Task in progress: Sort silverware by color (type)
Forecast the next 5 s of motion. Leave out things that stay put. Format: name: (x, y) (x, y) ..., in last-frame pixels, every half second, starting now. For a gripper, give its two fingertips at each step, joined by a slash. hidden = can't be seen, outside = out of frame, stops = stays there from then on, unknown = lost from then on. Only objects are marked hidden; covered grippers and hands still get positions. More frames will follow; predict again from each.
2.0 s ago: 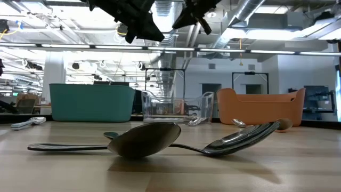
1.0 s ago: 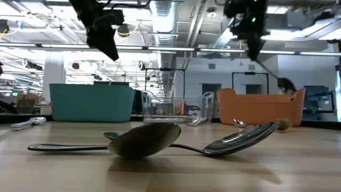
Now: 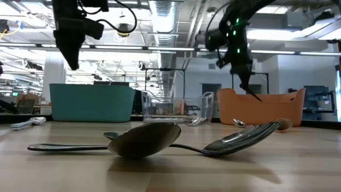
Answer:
pale grey utensil: hidden hidden hidden hidden hidden (2, 54) (4, 56) (22, 58) (60, 56) (99, 55) (121, 67)
robot's left gripper: (74, 70)/(75, 69) (62, 74)/(60, 72) outside outside outside outside outside outside outside (115, 49)/(115, 49) (167, 48)/(167, 48)
robot's right gripper: (248, 87)/(248, 86) (242, 59)/(244, 58) (242, 54)/(243, 54) (245, 58)/(246, 58) (245, 58)/(246, 58) (245, 58)/(246, 58) (245, 58)/(246, 58) (245, 58)/(245, 58) (243, 59)/(244, 59) (241, 45)/(241, 47) (240, 40)/(240, 43)

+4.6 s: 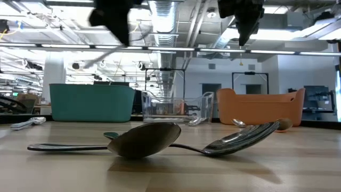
pale grey utensil: (107, 54) (125, 71) (143, 87) (161, 103) (166, 112) (169, 117) stops
robot's left gripper: (130, 46)/(130, 46) (168, 49)/(168, 49) (169, 74)/(169, 74) (165, 89)/(166, 89) (168, 78)/(170, 76) (167, 72)/(169, 71) (164, 74)/(165, 73) stops
robot's right gripper: (242, 44)/(242, 46) (237, 40)/(237, 42) (218, 39)/(219, 41) (219, 43)/(221, 45) (230, 51)/(233, 52) (246, 75)/(249, 75) (254, 86)/(258, 85) (234, 89)/(237, 89) (231, 89)/(234, 89) (236, 89)/(239, 89) (233, 89)/(236, 89)

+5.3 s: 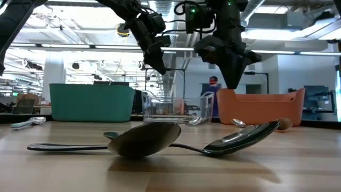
large red-handled spoon: (281, 125) (281, 125) (281, 125) (281, 125) (283, 125) (284, 125) (280, 110) (269, 85) (260, 69) (243, 63) (228, 52)
robot's left gripper: (164, 74)/(165, 74) (160, 76)/(161, 76) (159, 77)/(160, 76) (159, 77)/(160, 76) (159, 77)/(160, 76) (159, 77)/(160, 76) (159, 77)/(160, 76) (159, 77)/(160, 76) (159, 77)/(160, 76) (159, 77)/(160, 76) (180, 61)/(180, 58)
robot's right gripper: (232, 89)/(236, 89) (237, 91)/(250, 90) (258, 114)/(272, 112) (271, 121)/(285, 121) (277, 132)/(291, 132) (286, 134)/(288, 134) (285, 124)/(286, 124) (258, 84)/(258, 84) (257, 67)/(258, 67) (239, 64)/(239, 64) (218, 47)/(219, 47)

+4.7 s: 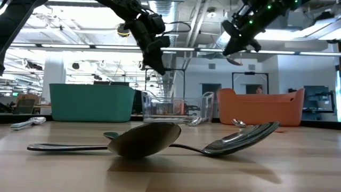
large red-handled spoon: (231, 58) (225, 48) (219, 38) (215, 30) (213, 30) (212, 31) (212, 31) (210, 32) (182, 41) (136, 56) (105, 73)
robot's left gripper: (164, 74)/(165, 73) (191, 48)/(191, 44) (205, 36)/(206, 28) (210, 21)/(212, 12) (210, 22)/(212, 14) (211, 18)/(211, 18) (211, 19)/(211, 18) (209, 19)/(209, 19) (199, 36)/(199, 36) (148, 54)/(148, 54) (106, 74)/(106, 74)
robot's right gripper: (223, 55)/(223, 55) (213, 37)/(213, 38) (211, 28)/(212, 28) (211, 28)/(211, 28) (209, 29)/(209, 29) (209, 29)/(209, 30) (209, 30)/(210, 31) (208, 29)/(210, 30) (210, 29)/(211, 31) (216, 43)/(218, 44) (224, 51)/(226, 52)

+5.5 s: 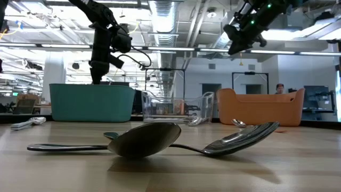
robot's left gripper: (95, 88)/(95, 88) (99, 88)/(99, 89) (112, 74)/(114, 75) (125, 56)/(128, 57) (129, 57)/(132, 57) (134, 56)/(136, 55) (143, 50)/(144, 49) (149, 45)/(150, 43) (153, 41)/(155, 38) stops
robot's right gripper: (228, 54)/(230, 54) (230, 55)/(232, 55) (229, 54)/(231, 54) (229, 54)/(231, 54) (226, 52)/(228, 53) (225, 58)/(231, 60) (226, 58)/(234, 65) (235, 85)/(245, 90) (254, 116)/(262, 116) (248, 120)/(256, 120) (250, 125)/(258, 125)

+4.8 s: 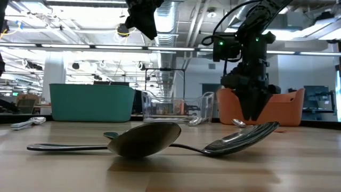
small red-handled spoon: (257, 127) (258, 127) (260, 127) (255, 104) (232, 56) (220, 39) (218, 36) (215, 32) (208, 32) (197, 39) (185, 46)
robot's left gripper: (153, 39)/(155, 37) (155, 38)/(158, 36) (156, 38)/(158, 36) (153, 40)/(155, 38) (159, 54)/(163, 52) (200, 42)/(205, 34) (208, 31)/(214, 21) (208, 31)/(214, 21) (211, 25)/(213, 22) (212, 24)/(212, 23) (201, 35)/(201, 35)
robot's right gripper: (247, 120)/(255, 121) (251, 130)/(259, 130) (259, 135)/(259, 135) (246, 104)/(246, 104) (222, 45)/(222, 45) (217, 38)/(218, 38) (216, 35)/(216, 35) (211, 28)/(212, 28) (210, 27)/(210, 27) (210, 26)/(210, 27) (208, 23)/(212, 29)

